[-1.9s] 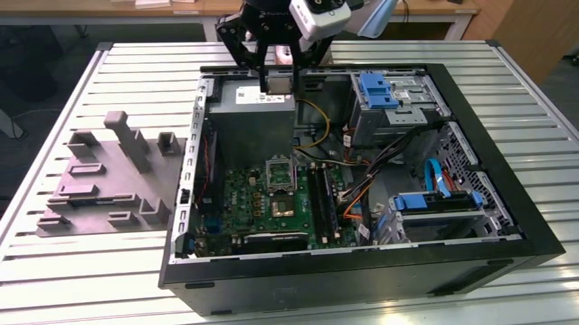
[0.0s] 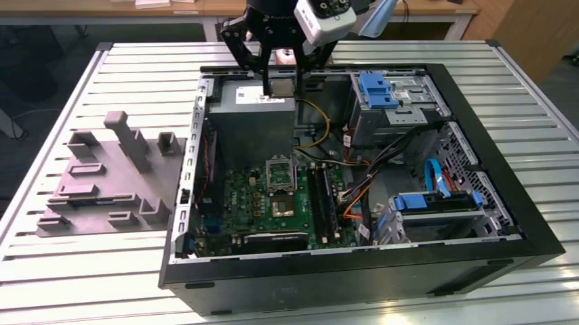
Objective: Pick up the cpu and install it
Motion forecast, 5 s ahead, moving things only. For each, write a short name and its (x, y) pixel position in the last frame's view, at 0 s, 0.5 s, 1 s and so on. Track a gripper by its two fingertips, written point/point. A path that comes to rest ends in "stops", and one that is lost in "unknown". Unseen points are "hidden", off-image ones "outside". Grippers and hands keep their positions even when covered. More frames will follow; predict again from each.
square silver CPU chip: (281, 88) (282, 91) (282, 95) (283, 100) (283, 107) (283, 112) (283, 119) (283, 123) stops
gripper: (297, 93)/(270, 94) (297, 93)/(270, 95) (297, 98)/(271, 99) (298, 105)/(271, 106) (298, 111)/(271, 112) (298, 117)/(272, 118) (298, 124)/(272, 125) (298, 129)/(272, 130) stops

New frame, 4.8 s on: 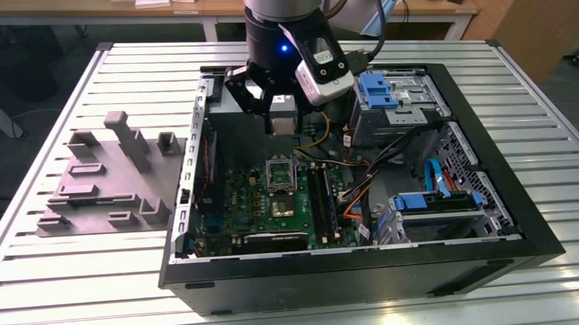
square silver CPU chip: (283, 126) (283, 129) (283, 131) (283, 135) (283, 139) (283, 145) (283, 148) (283, 153) (283, 157) (283, 160) (283, 164)
gripper: (298, 131)/(272, 132) (298, 133)/(272, 134) (298, 135)/(272, 136) (298, 139)/(273, 140) (298, 144)/(273, 145) (298, 150)/(273, 151) (298, 152)/(273, 153) (298, 156)/(273, 157) (298, 161)/(273, 162) (297, 164)/(274, 166) (298, 168)/(274, 169)

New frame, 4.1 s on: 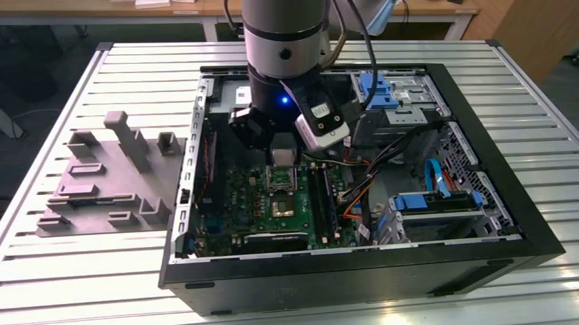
square silver CPU chip: (283, 157) (283, 160) (283, 165) (283, 171) (283, 175) (284, 179) (284, 181) (284, 181) (284, 183) stops
gripper: (298, 162)/(273, 163) (297, 165)/(274, 167) (298, 169)/(274, 171) (298, 174)/(274, 176) (298, 179)/(275, 181) (299, 183)/(276, 184) (299, 184)/(276, 186) (299, 184)/(276, 186) (300, 185)/(276, 187) (299, 188)/(276, 189) (299, 191)/(277, 192)

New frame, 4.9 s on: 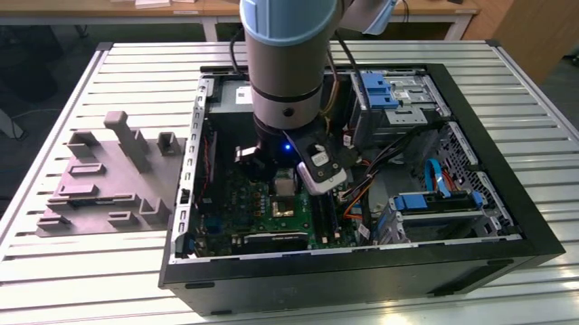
square silver CPU chip: (284, 187) (284, 189) (284, 192) (284, 195) (284, 197) (284, 197) (284, 199) stops
gripper: (299, 190)/(277, 192) (299, 193)/(277, 195) (299, 196)/(277, 197) (299, 199)/(277, 201) (299, 200)/(277, 202) (299, 201)/(277, 202) (298, 202)/(276, 203) stops

